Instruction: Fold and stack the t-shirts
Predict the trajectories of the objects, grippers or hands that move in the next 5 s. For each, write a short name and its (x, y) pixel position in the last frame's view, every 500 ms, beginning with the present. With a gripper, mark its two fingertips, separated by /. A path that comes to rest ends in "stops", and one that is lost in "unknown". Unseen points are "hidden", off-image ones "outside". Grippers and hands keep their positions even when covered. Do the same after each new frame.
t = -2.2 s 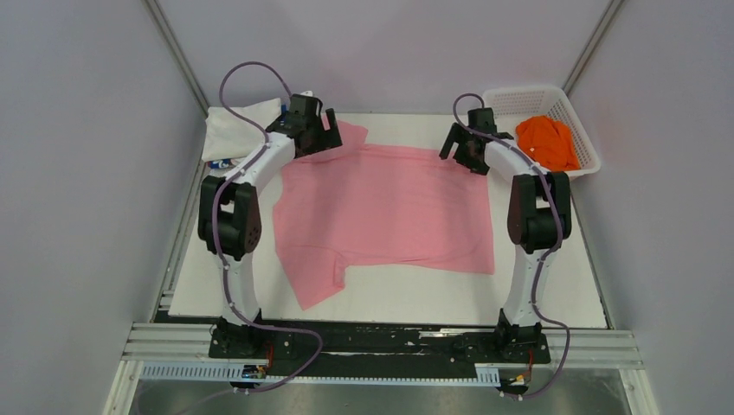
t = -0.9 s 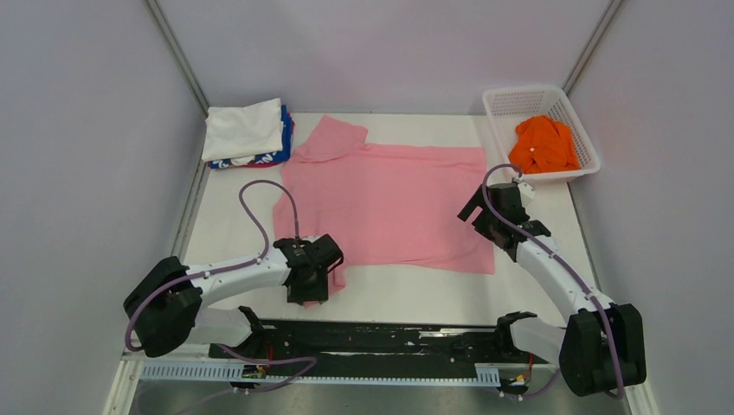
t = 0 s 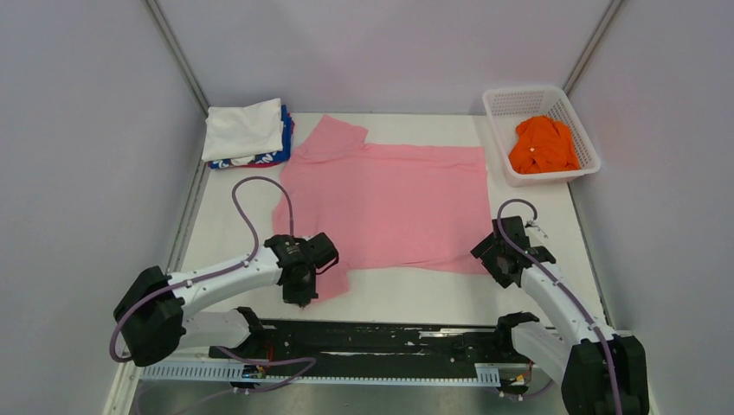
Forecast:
pink t-shirt: (375, 207) (374, 208) (374, 212) (376, 210) (381, 200) (382, 190) stops
robot's left gripper: (303, 304)/(303, 304) (303, 303)/(303, 303) (303, 307)/(303, 307) (327, 274)/(327, 274) (331, 209)/(331, 209) (318, 191)/(318, 191) (311, 176)/(311, 176) (304, 160)/(330, 151) (307, 189)/(333, 180) (328, 187)/(351, 177) (337, 175)/(360, 165)
robot's right gripper: (477, 256)/(494, 274) (487, 268)/(488, 269) (482, 277)/(483, 278) (481, 263)/(482, 264) (480, 237)/(480, 238) (486, 220)/(486, 221) (485, 211)/(486, 212) (478, 193)/(498, 211) (452, 192)/(479, 209) (434, 201)/(462, 214) (439, 201)/(467, 214)

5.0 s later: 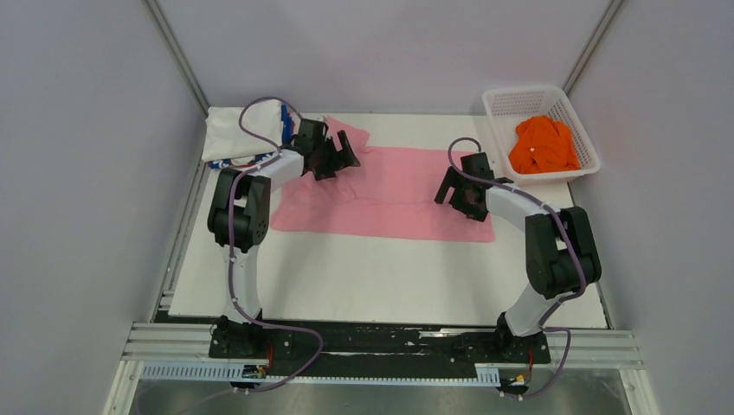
pink t-shirt: (381, 189) (381, 189) (381, 190) (380, 216) (378, 240) (377, 248) stops
robot's left gripper: (337, 175)/(360, 164) (322, 179)/(349, 171) (305, 206)/(331, 196) (308, 241)/(335, 230) (301, 272)/(330, 261) (287, 274)/(318, 265) (300, 207)/(332, 199) (305, 150)/(332, 146) (311, 165)/(329, 163) (320, 172)/(330, 172) (329, 173)/(329, 173)
robot's right gripper: (439, 201)/(467, 214) (442, 205)/(470, 218) (442, 207)/(471, 220) (449, 231)/(477, 247) (452, 257)/(479, 279) (457, 266)/(483, 290) (466, 223)/(494, 244) (466, 218)/(496, 236) (469, 216)/(498, 234) (472, 216)/(501, 234) (478, 203)/(506, 220)

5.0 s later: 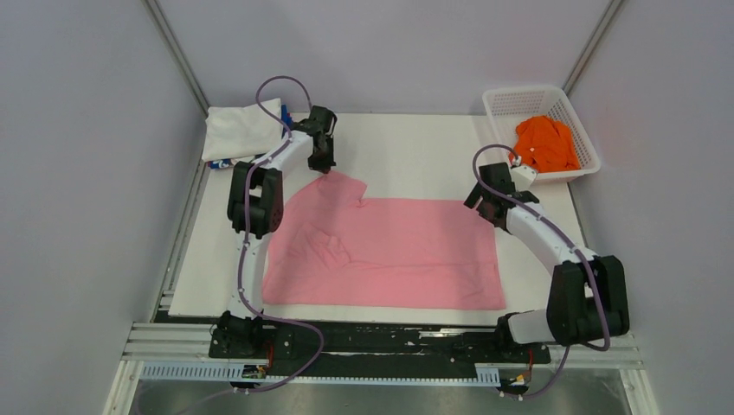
pink t-shirt: (377, 248) (377, 248) (377, 250) (378, 251) (383, 261) (383, 268) (383, 269) (383, 269) (383, 265) (386, 238) (395, 221)
robot's left gripper: (328, 172)/(328, 172) (332, 170)/(332, 170) (327, 182)/(327, 182) (329, 187)/(329, 187) (311, 215)/(311, 215) (289, 232)/(289, 232) (286, 275)/(287, 274) (294, 262)/(328, 258) (304, 262)/(332, 249) (349, 164)/(371, 149) (397, 143)/(415, 131)
robot's right gripper: (478, 205)/(506, 222) (476, 193)/(494, 202) (487, 207)/(491, 208) (486, 210)/(487, 210) (489, 227)/(490, 227) (492, 236)/(494, 237) (492, 246)/(499, 250) (474, 230)/(506, 249) (428, 237)/(456, 250) (401, 266)/(428, 271) (378, 283)/(403, 279)

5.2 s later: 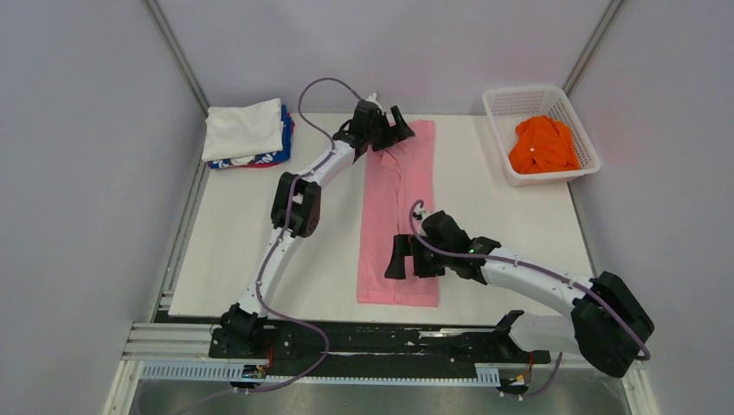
pink t-shirt: (399, 212) (399, 212) (399, 212) (399, 212) (400, 210) (400, 197) (400, 182) (400, 177) stops
robot's left gripper: (393, 142)/(413, 133) (360, 164)/(389, 161) (340, 289)/(363, 290) (360, 297)/(366, 297) (366, 293)/(366, 293) (375, 240)/(375, 240) (373, 199)/(373, 199) (368, 177)/(368, 177) (357, 174)/(376, 165) (341, 182)/(364, 171) (347, 220)/(371, 213)
robot's right gripper: (386, 274)/(414, 272) (413, 266)/(441, 271) (427, 302)/(447, 309) (427, 302)/(435, 304) (427, 297)/(428, 297) (427, 254)/(428, 254) (431, 209)/(432, 209) (432, 184)/(433, 185) (430, 171)/(436, 174) (416, 178)/(440, 190) (409, 202)/(435, 213)

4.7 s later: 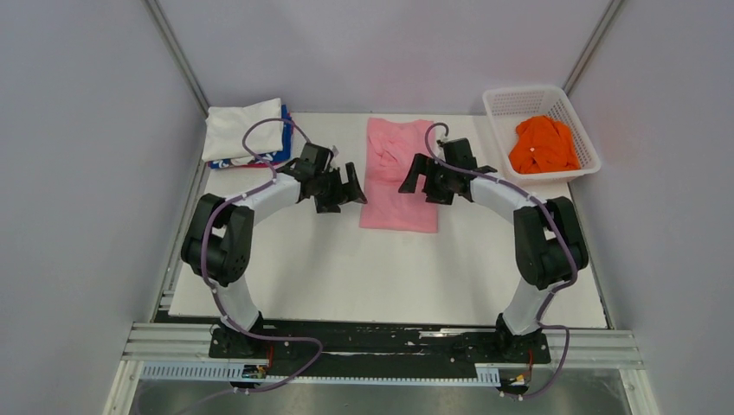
pink t-shirt: (400, 175) (400, 175) (401, 177) (402, 180) (393, 225) (393, 209) (395, 203) (394, 198) (393, 197) stops
robot's left gripper: (342, 210)/(366, 202) (353, 220)/(371, 215) (363, 222)/(370, 221) (365, 224)/(365, 224) (352, 274)/(352, 274) (356, 231)/(356, 231) (358, 179)/(358, 179) (359, 164)/(359, 164) (348, 164)/(370, 154) (357, 171)/(380, 161) (367, 204)/(389, 195)
robot's right gripper: (402, 190)/(427, 198) (418, 213)/(443, 224) (424, 224)/(437, 231) (429, 230)/(430, 231) (421, 279)/(422, 279) (428, 243)/(429, 243) (438, 192)/(439, 193) (436, 177)/(436, 177) (429, 159)/(442, 173) (409, 166)/(429, 179) (400, 206)/(416, 224)

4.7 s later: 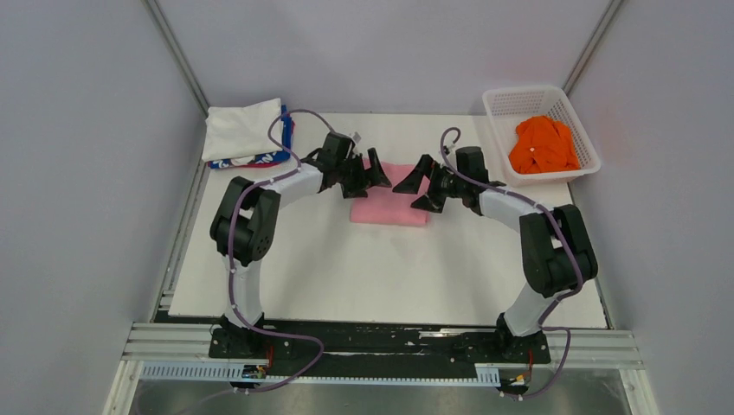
pink t-shirt: (390, 195) (386, 203) (380, 212) (376, 217) (381, 214) (371, 209) (333, 178) (285, 140) (262, 100) (256, 111) (249, 124)
robot's left gripper: (367, 193)/(390, 184) (361, 210)/(384, 201) (345, 236)/(372, 231) (322, 231)/(349, 221) (340, 219)/(355, 213) (349, 204)/(349, 204) (315, 163)/(315, 163) (274, 117)/(274, 117) (261, 83)/(261, 83) (252, 90)/(252, 90) (230, 110)/(230, 110)
robot's right gripper: (395, 188)/(412, 202) (403, 208)/(420, 226) (396, 239)/(420, 252) (422, 222)/(449, 235) (440, 225)/(470, 239) (452, 224)/(483, 239) (459, 225)/(491, 240) stops

